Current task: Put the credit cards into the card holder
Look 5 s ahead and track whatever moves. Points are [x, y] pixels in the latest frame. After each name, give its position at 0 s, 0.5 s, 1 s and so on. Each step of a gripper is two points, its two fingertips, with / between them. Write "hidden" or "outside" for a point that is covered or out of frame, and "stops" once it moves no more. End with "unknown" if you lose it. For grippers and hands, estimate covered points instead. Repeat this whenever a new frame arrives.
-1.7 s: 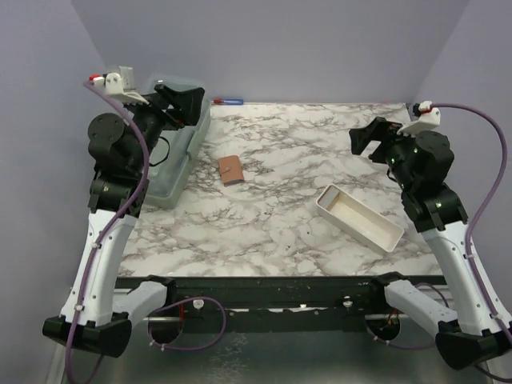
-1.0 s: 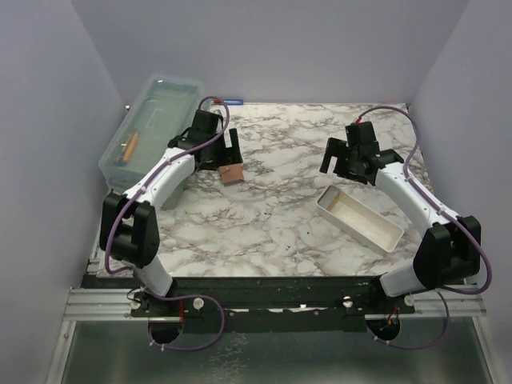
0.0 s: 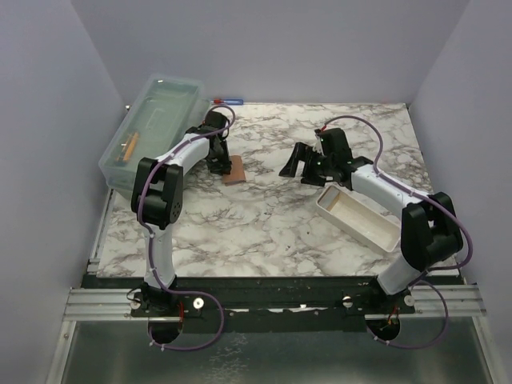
brown leather card holder: [233, 170] [248, 187] [254, 194] [254, 194] [254, 194] [251, 195] [246, 198] [247, 198] stops
robot's left gripper: [223, 174]/[229, 173] [242, 197]/[245, 196] [241, 192]/[250, 191] [243, 196]/[246, 195] [243, 196]/[245, 195] [237, 193]/[248, 191] [241, 189]/[248, 188] [243, 192]/[248, 191] [238, 194]/[247, 194] [233, 196]/[250, 196] [241, 198]/[252, 198]
robot's right gripper: [282, 173]/[301, 180] [273, 176]/[286, 183] [269, 181]/[278, 188] [266, 184]/[272, 189] [255, 188]/[258, 191] [252, 192]/[252, 193] stops

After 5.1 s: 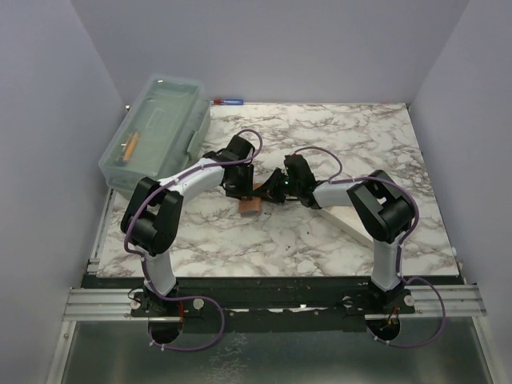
brown leather card holder: [250, 199] [252, 200] [256, 200] [262, 199] [262, 199] [262, 199] [255, 198] [251, 198] [255, 199] [259, 200] [260, 201]
robot's left gripper: [241, 198]/[251, 198] [244, 196]/[247, 196] [236, 184]/[236, 184] [240, 180]/[254, 180] [239, 193]/[253, 194] [244, 195]/[248, 195] [244, 181]/[244, 181] [243, 185]/[244, 185] [247, 183]/[247, 183] [250, 185]/[250, 185] [251, 185]/[251, 185]
robot's right gripper: [254, 195]/[255, 195] [255, 195]/[256, 196] [263, 196]/[265, 197] [267, 191]/[277, 195] [270, 195]/[280, 198] [269, 197]/[280, 199] [266, 194]/[281, 197] [262, 189]/[279, 191] [259, 192]/[276, 195] [254, 192]/[272, 196] [251, 194]/[269, 198]

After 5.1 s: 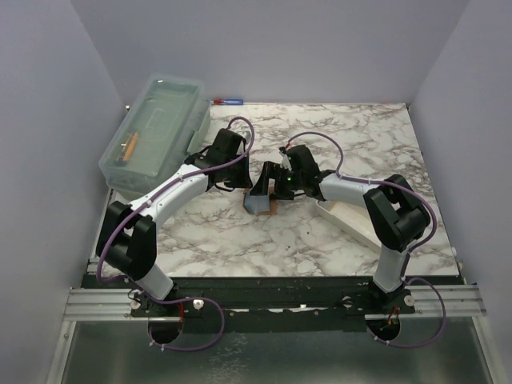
robot's left gripper: [251, 185]/[251, 185] [251, 185]/[251, 185] [249, 185]/[249, 185] [239, 188]/[239, 188] [239, 185]/[239, 185] [238, 186]/[239, 186] [234, 189]/[235, 189] stops
robot's right gripper: [251, 193]/[269, 197] [249, 195]/[267, 199] [250, 195]/[263, 198] [252, 195]/[267, 199] [262, 193]/[283, 196] [263, 192]/[286, 194] [258, 191]/[278, 191] [252, 200]/[271, 199] [248, 199]/[268, 197] [249, 199]/[267, 197] [268, 195]/[286, 194]

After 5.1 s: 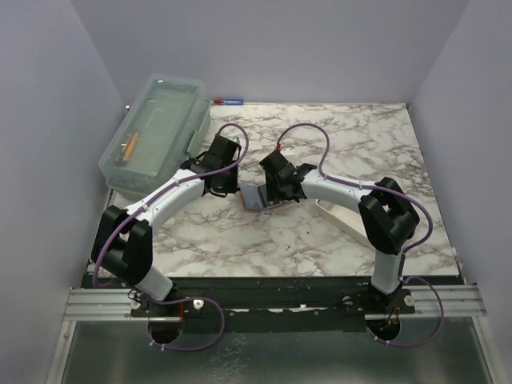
robot's left gripper: [234, 189]/[235, 189] [239, 189]/[239, 189] [239, 186]/[239, 186] [238, 184]/[239, 184] [241, 184]/[241, 184] [239, 184]/[241, 184] [233, 192]/[250, 183] [241, 192]/[247, 189] [243, 192]/[246, 191] [245, 193]/[246, 193] [248, 192]/[249, 191]
robot's right gripper: [274, 195]/[293, 194] [250, 194]/[264, 193] [264, 196]/[269, 197] [252, 209]/[267, 202] [250, 211]/[262, 199] [250, 210]/[256, 204] [249, 210]/[256, 203] [249, 210]/[256, 204] [248, 210]/[256, 203] [247, 210]/[262, 203] [260, 194]/[273, 198]

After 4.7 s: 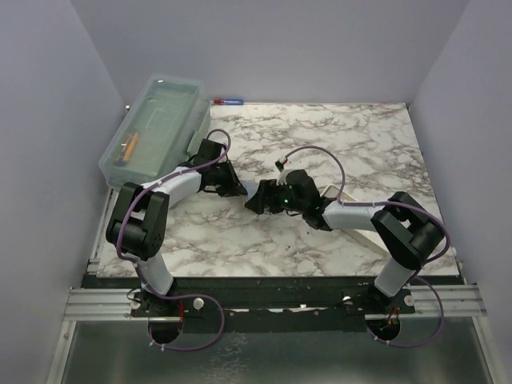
brown leather card holder: [259, 196] [264, 197] [268, 198] [270, 199] [270, 199] [270, 200] [270, 200] [268, 200] [265, 201] stops
robot's left gripper: [245, 193]/[246, 192] [251, 191]/[251, 190] [255, 191]/[256, 191] [258, 192]/[259, 191] [257, 192]/[258, 192] [257, 192]/[258, 192] [255, 193]/[256, 192] [254, 194]/[255, 194] [232, 200]/[246, 200] [252, 183]/[259, 182] [238, 211]/[244, 211]
robot's right gripper: [247, 203]/[263, 201] [262, 197]/[271, 201] [261, 198]/[268, 206] [261, 194]/[271, 200] [261, 194]/[271, 199] [267, 194]/[276, 198] [275, 197]/[287, 200] [279, 199]/[292, 200] [269, 200]/[274, 200] stops

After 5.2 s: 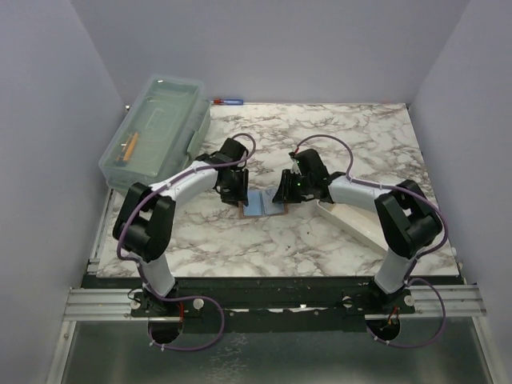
gold credit card with black stripe: hidden hidden hidden hidden hidden hidden hidden [332, 198] [311, 191] [301, 192] [296, 195]
white rectangular tray: [360, 218] [360, 218] [360, 218] [360, 218] [360, 218] [358, 217] [354, 215] [350, 212] stops
robot's left gripper: [239, 205]/[248, 204] [263, 186]/[280, 185] [264, 194]/[281, 195] [264, 194]/[281, 195] [264, 195]/[281, 196] [264, 195]/[281, 196] [264, 196]/[281, 197] [264, 196]/[281, 197] [272, 193]/[285, 190] [277, 189]/[283, 183] [288, 193]/[290, 191]
robot's right gripper: [274, 199]/[279, 200] [306, 184]/[326, 194] [323, 197]/[341, 214] [325, 189]/[339, 205] [325, 188]/[335, 200] [328, 190]/[334, 197] [331, 194]/[332, 194] [334, 197]/[334, 197] [316, 191]/[316, 191] [306, 192]/[306, 192] [302, 193]/[302, 193]

